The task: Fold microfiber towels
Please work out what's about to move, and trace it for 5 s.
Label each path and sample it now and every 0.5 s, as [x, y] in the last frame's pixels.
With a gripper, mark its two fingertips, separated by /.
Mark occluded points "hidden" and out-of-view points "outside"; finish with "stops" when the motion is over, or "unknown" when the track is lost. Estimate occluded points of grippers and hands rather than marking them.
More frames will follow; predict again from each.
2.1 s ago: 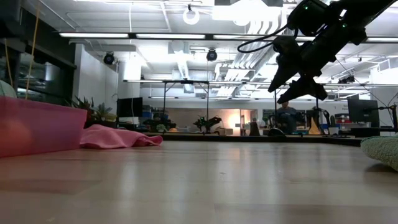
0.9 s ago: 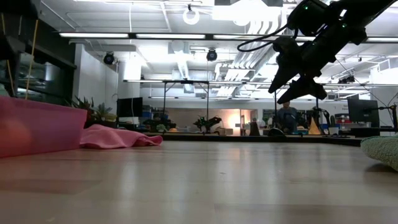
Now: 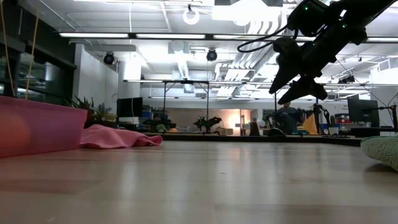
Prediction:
pink microfiber towel: [113, 138] [113, 138] [113, 138] [113, 138] [113, 138] [113, 138] [113, 138] [113, 138] [127, 136] [162, 130] [197, 124]
robot's left gripper: outside outside outside [1, 17]/[1, 17] [118, 31]/[118, 31] [134, 94]/[133, 94] [130, 129]/[132, 129] [125, 129]/[135, 130] [121, 131]/[131, 132] [122, 152]/[127, 152] [210, 109]/[210, 109]
robot's right gripper: [271, 94]/[279, 103] [271, 94]/[279, 103] [271, 94]/[279, 103] [271, 94]/[279, 103] [271, 94]/[279, 103] [271, 95]/[279, 103] [271, 95]/[279, 103] [271, 95]/[279, 103] [271, 95]/[279, 103] [271, 96]/[279, 104] [270, 85]/[277, 94]

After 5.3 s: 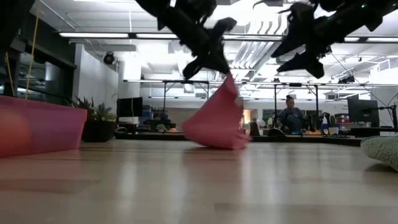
pink microfiber towel: [218, 121] [224, 118] [230, 116] [233, 114] [233, 111] [233, 109] [232, 106] [230, 101] [238, 114] [247, 133] [249, 140]
robot's left gripper: [230, 76]/[230, 76] [236, 46]/[236, 46] [204, 71]/[204, 71] [204, 70]/[204, 70] [204, 70]/[204, 70] [204, 70]/[204, 70] [192, 52]/[192, 52] [177, 41]/[177, 41] [167, 85]/[167, 85] [182, 99]/[183, 98] [170, 106]/[178, 102]
robot's right gripper: [272, 59]/[277, 71] [274, 58]/[278, 70] [278, 82]/[282, 93] [283, 116]/[290, 124] [278, 119]/[285, 126] [279, 121]/[281, 123] [287, 69]/[287, 70] [311, 62]/[311, 62] [335, 90]/[335, 90] [308, 96]/[308, 96] [290, 102]/[290, 102]

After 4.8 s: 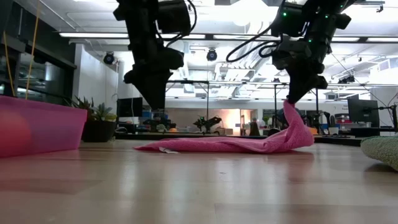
pink microfiber towel: [249, 140] [249, 140] [248, 140] [248, 139] [245, 138] [241, 137] [237, 135] [232, 134] [228, 133] stops
robot's left gripper: [156, 109]/[161, 108] [223, 105]/[234, 94] [263, 143]/[278, 139] [274, 139]/[275, 139] [258, 111]/[258, 111] [222, 102]/[222, 102] [195, 135]/[195, 135] [190, 123]/[190, 123] [186, 128]/[187, 128] [196, 129]/[202, 125] [191, 136]/[194, 136]
robot's right gripper: [291, 103]/[291, 103] [297, 101]/[297, 101] [295, 100]/[295, 100] [294, 100]/[294, 100] [288, 98]/[288, 98] [283, 91]/[283, 91] [278, 84]/[278, 84] [268, 80]/[268, 80] stops

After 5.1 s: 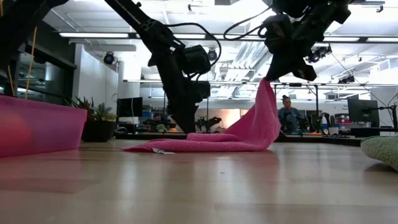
pink microfiber towel: [228, 133] [228, 133] [222, 114] [215, 91] [216, 96] [219, 107] [221, 120] [220, 123] [218, 126] [213, 131] [209, 136]
robot's left gripper: [190, 136]/[193, 136] [188, 145]/[189, 147] [179, 138]/[179, 138] [178, 50]/[178, 50] [179, 30]/[179, 30] [171, 68]/[171, 68] [158, 99]/[158, 99] [129, 100]/[129, 100] [135, 102]/[135, 102] [140, 123]/[140, 123] [147, 119]/[147, 119]
robot's right gripper: [268, 81]/[268, 81] [268, 80]/[268, 80] [267, 80]/[267, 80] [271, 53]/[271, 53] [268, 48]/[268, 48] [272, 66]/[272, 66] [292, 100]/[292, 100] [325, 107]/[325, 107] [303, 109]/[303, 109] [291, 120]/[291, 120] [279, 136]/[279, 136]

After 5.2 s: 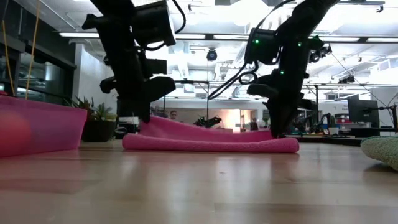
robot's left gripper: [147, 122]/[147, 122] [148, 124]/[148, 124] [147, 117]/[151, 119] [133, 113]/[139, 121] [130, 100]/[136, 107] [141, 102]/[148, 108] [168, 101]/[176, 101] [186, 97]/[193, 91] [135, 116]/[143, 114] [112, 137]/[124, 137] [124, 145]/[137, 144]
robot's right gripper: [275, 136]/[275, 136] [271, 135]/[271, 135] [267, 133]/[272, 134] [262, 123]/[273, 124] [262, 113]/[272, 114] [272, 117]/[282, 116] [280, 125]/[289, 129] [272, 96]/[280, 107] [268, 95]/[278, 106] stops

